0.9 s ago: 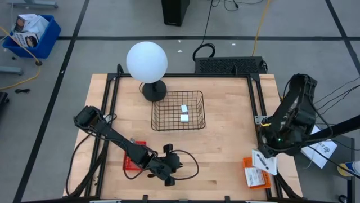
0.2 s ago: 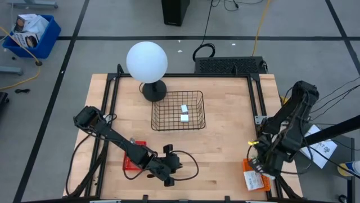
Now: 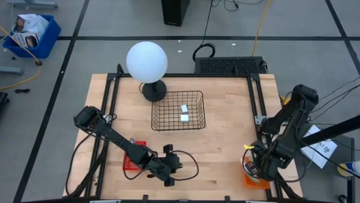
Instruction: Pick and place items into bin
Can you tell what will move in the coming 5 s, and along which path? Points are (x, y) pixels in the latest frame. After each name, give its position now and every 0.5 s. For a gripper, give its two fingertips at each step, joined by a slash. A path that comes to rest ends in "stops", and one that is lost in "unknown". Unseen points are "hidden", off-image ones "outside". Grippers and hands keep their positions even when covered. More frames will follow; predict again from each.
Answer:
white and green card packet: (252, 170) (247, 175) (249, 176) stops
orange plastic basket: (256, 173) (250, 177) (248, 178) stops
robot's left gripper: (182, 165)/(183, 167) (183, 165)/(183, 166) (183, 165)/(183, 167) (183, 165)/(183, 167) (186, 161)/(186, 163) (177, 194)/(175, 195) (174, 168)/(173, 169) (154, 141)/(153, 142) (143, 131)/(143, 132) (142, 131)/(141, 132) (143, 127)/(142, 128)
robot's right gripper: (260, 165)/(261, 165) (254, 170)/(256, 169) (255, 172)/(257, 171) (251, 175)/(255, 172) (240, 168)/(244, 163) (225, 170)/(224, 162) (227, 172)/(223, 165) (240, 159)/(235, 153) (244, 145)/(240, 138) (244, 143)/(240, 137) (236, 144)/(233, 137)

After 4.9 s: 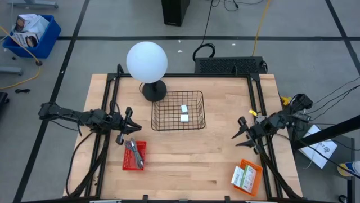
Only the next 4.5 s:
robot's left gripper: (142, 128)/(142, 130) (144, 118)/(144, 120) stops
robot's right gripper: (238, 143)/(234, 136) (229, 134)/(227, 127) stops

